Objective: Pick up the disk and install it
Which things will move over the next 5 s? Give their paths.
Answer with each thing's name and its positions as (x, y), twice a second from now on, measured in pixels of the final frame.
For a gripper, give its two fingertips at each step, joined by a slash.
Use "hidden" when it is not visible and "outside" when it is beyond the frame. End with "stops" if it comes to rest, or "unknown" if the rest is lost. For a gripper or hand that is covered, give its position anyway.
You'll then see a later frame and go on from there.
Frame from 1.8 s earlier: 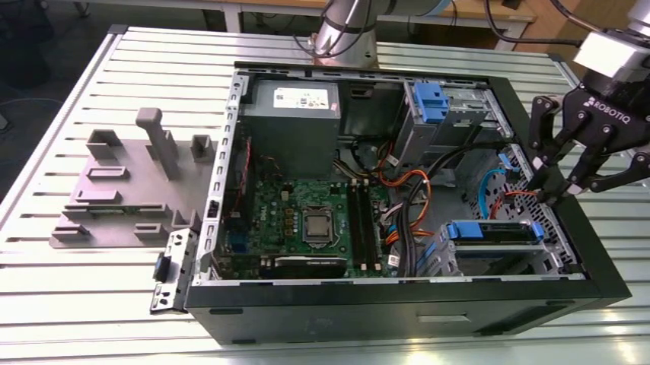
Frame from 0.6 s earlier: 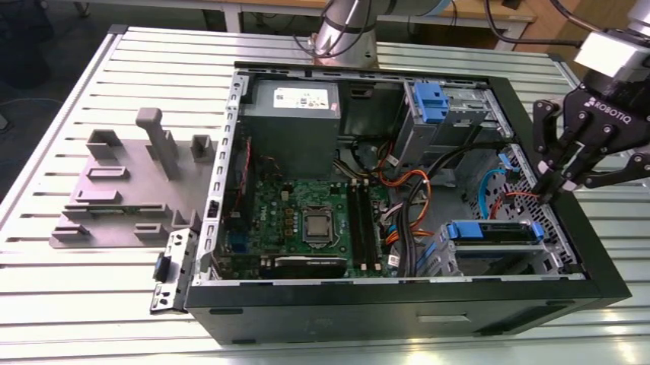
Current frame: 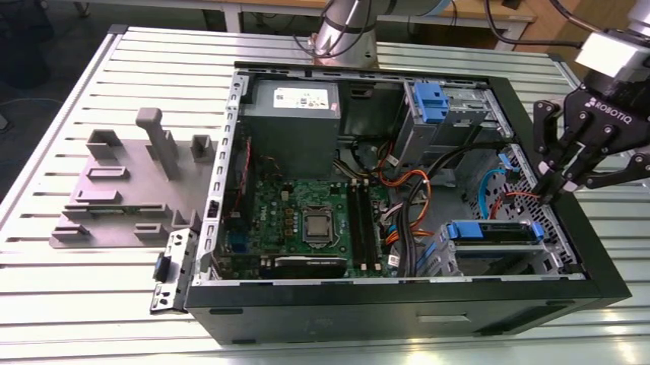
gripper: (542, 194)/(550, 200) (539, 192)/(553, 202) (540, 193)/(552, 202) (543, 195)/(548, 199) (543, 195)/(548, 198) (543, 193)/(548, 196) (540, 193)/(545, 196) (538, 193)/(543, 196) (537, 193)/(541, 196) stops

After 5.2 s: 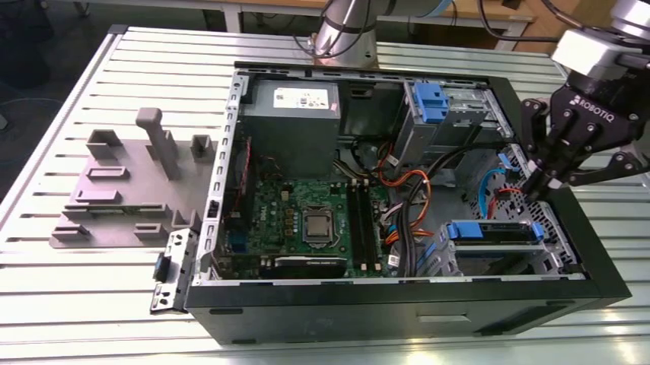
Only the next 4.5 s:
gripper: (531, 192)/(535, 196) (529, 192)/(533, 196) (527, 192)/(531, 196) (528, 195)/(532, 198) (527, 197)/(531, 201) (527, 197)/(531, 201) (527, 198)/(531, 202) (526, 202)/(530, 206) stops

